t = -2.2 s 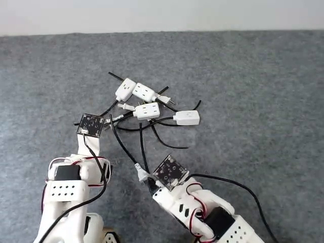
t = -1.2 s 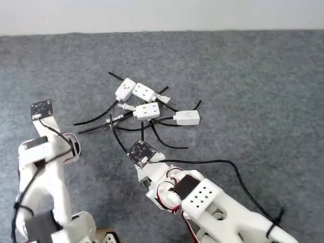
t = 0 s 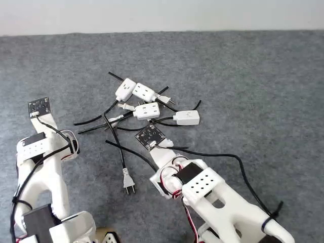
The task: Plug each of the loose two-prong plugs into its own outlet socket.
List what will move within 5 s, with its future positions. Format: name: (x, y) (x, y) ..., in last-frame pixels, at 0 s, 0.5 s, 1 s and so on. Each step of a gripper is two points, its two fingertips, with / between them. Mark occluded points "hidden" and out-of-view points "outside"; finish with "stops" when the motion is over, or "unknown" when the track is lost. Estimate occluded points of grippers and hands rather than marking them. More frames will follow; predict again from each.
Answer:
left gripper: (69, 149)/(65, 151) (69, 149)/(65, 151) (69, 149)/(65, 151) (67, 150)/(63, 151) (65, 150)/(61, 152) (64, 150)/(60, 152) (64, 150)/(60, 152) (69, 150)/(64, 152) (90, 149)/(85, 151) (111, 149)/(106, 150) (153, 160)/(142, 161)
right gripper: (163, 181)/(170, 174) (166, 175)/(173, 169) (137, 170)/(158, 163) (131, 174)/(149, 166) (125, 179)/(141, 169) (121, 181)/(134, 172) (120, 180)/(131, 173) (126, 178)/(135, 173) (159, 170)/(167, 166) (191, 162)/(200, 160) (213, 155)/(221, 154)

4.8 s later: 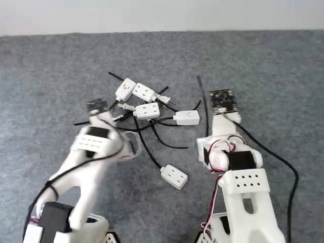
white outlet socket with black cord: (174, 176) (179, 181) hidden hidden hidden hidden (181, 166) (180, 167) stops
left gripper: (124, 148)/(119, 150) (188, 174)/(166, 175) (209, 184)/(173, 184) (197, 180)/(170, 181) (189, 176)/(167, 177) (181, 172)/(164, 173) (173, 168)/(160, 169) (166, 165)/(153, 165) (158, 162)/(146, 162) (152, 161)/(140, 160) (169, 180)/(158, 177)

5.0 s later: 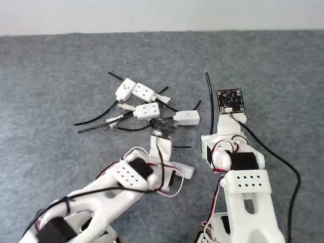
white outlet socket with black cord: (180, 170) (185, 169) (185, 169) (185, 170) (185, 171) (185, 171) (185, 171) (187, 166) (190, 142) (191, 131) (192, 129)
left gripper: (169, 180)/(158, 177) (178, 161)/(167, 160) (185, 165)/(171, 166) (191, 170)/(175, 172) (195, 171)/(178, 176) (193, 168)/(179, 176) (194, 169)/(177, 175) (193, 166)/(176, 172) (194, 145)/(180, 150) (190, 132)/(177, 138) (200, 124)/(180, 134)
right gripper: (213, 154)/(221, 153) (214, 153)/(222, 152) (218, 153)/(226, 152) (222, 152)/(230, 152) stops

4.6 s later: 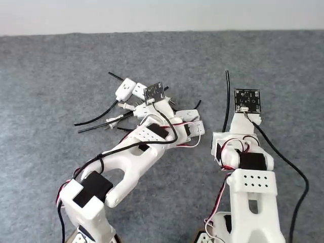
white outlet socket with black cord: (191, 129) (192, 129) (193, 130) (194, 130) (194, 131) (195, 130) (197, 129) (197, 134) (198, 141) (198, 141) (204, 137)
left gripper: (189, 130)/(176, 137) (203, 123)/(181, 133) (216, 116)/(187, 129) (221, 113)/(191, 126) (212, 117)/(193, 125) (210, 117)/(195, 124) (210, 116)/(196, 123) (206, 124)/(194, 129) (203, 131)/(192, 135) (199, 134)/(188, 138) (205, 135)/(193, 137)
right gripper: (222, 152)/(230, 152) (223, 152)/(231, 152) (224, 152)/(232, 152) (225, 152)/(233, 152) (225, 152)/(233, 152) (225, 152)/(233, 152) (225, 152)/(233, 152) (226, 152)/(234, 153) (228, 152)/(236, 153) (228, 152)/(236, 153) (232, 152)/(240, 154)

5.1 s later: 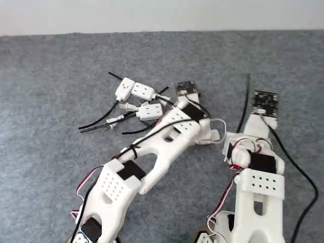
white outlet socket with black cord: (206, 137) (207, 136) (208, 135) (209, 136) (210, 140) (210, 142) (211, 143) hidden hidden hidden hidden
left gripper: (207, 135)/(194, 137) (212, 136)/(196, 136) (217, 137)/(199, 136) (217, 145)/(201, 136) (214, 158)/(202, 137) (212, 161)/(203, 137) (212, 157)/(204, 137) (208, 157)/(203, 139) (189, 167)/(191, 147) (165, 182)/(166, 164) (144, 202)/(151, 185)
right gripper: (233, 152)/(241, 154) (246, 159)/(254, 161) (259, 165)/(266, 168) (263, 166)/(271, 171) (262, 165)/(269, 169) (261, 165)/(268, 169) (261, 166)/(268, 170) (260, 165)/(267, 168) stops

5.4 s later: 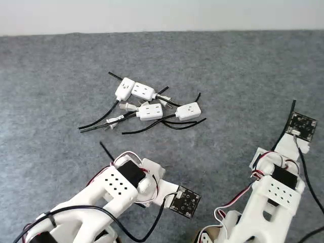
left gripper: (143, 206)/(152, 188) (147, 214)/(152, 187) (136, 170)/(128, 163) (122, 147)/(105, 155) (114, 152)/(99, 165) (125, 161)/(110, 172) (125, 166)/(116, 171) (128, 159)/(121, 164) (148, 148)/(136, 154) (160, 139)/(144, 145) (160, 136)/(143, 141)

